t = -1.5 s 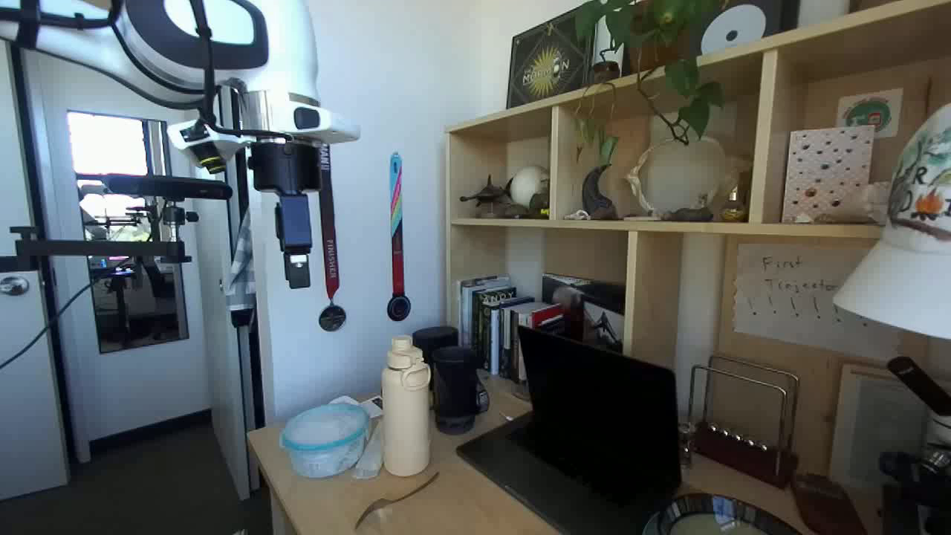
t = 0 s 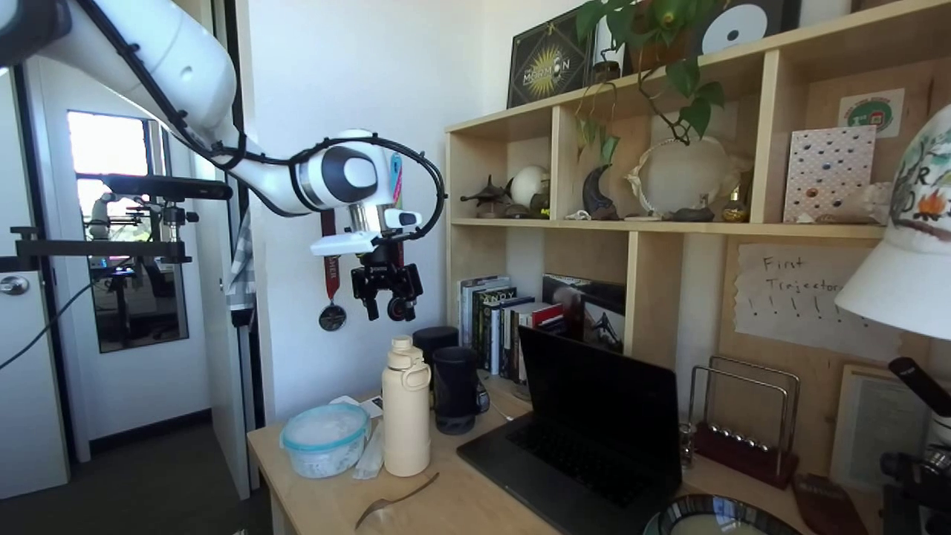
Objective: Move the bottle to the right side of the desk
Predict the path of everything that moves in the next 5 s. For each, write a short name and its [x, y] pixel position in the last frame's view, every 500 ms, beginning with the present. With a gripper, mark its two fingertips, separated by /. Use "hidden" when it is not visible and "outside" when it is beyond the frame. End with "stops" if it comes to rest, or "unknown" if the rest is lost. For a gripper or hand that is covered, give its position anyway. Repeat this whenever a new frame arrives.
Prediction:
cream water bottle: [406, 410] [406, 410] [406, 410] [406, 410] [414, 405] [433, 408] [471, 427] [508, 446] [534, 467] [551, 478] [596, 488]
gripper: [410, 319]/[376, 318] [422, 333]/[387, 331] [421, 344]/[389, 341] [411, 348]/[394, 346] [413, 348]/[395, 346] [435, 328]/[419, 324] [470, 317]/[453, 313] [508, 351]/[490, 344] [535, 388]/[520, 375] [548, 413]/[536, 395] [607, 425]/[591, 405]

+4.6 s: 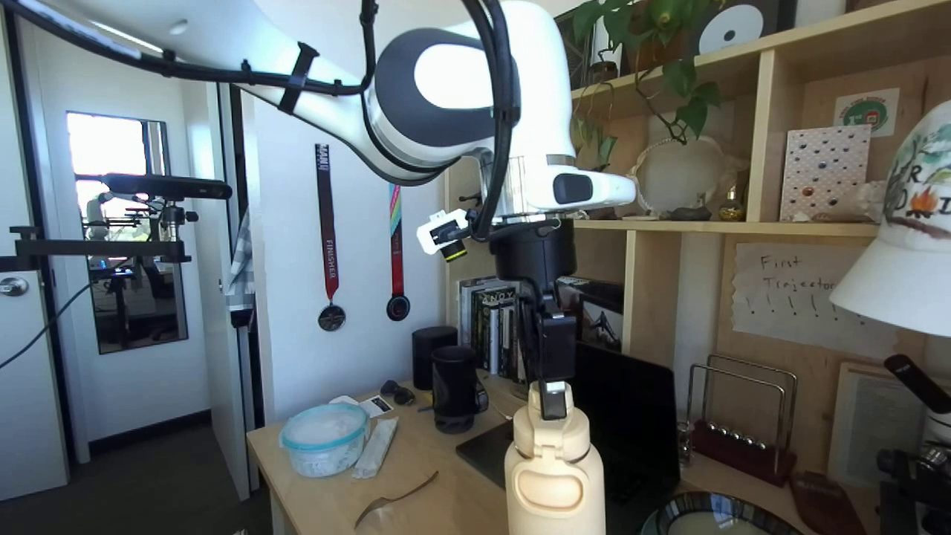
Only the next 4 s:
cream water bottle: [554, 480] [607, 490] [659, 501] [671, 510] [674, 515] [701, 509] [687, 510] stops
gripper: [555, 416]/[543, 398] [622, 427]/[605, 407] [674, 471]/[651, 445] [691, 506]/[667, 474] [677, 512]/[654, 481] [681, 501]/[642, 456] [660, 399]/[614, 371] [510, 264]/[479, 265] [436, 240]/[405, 244]

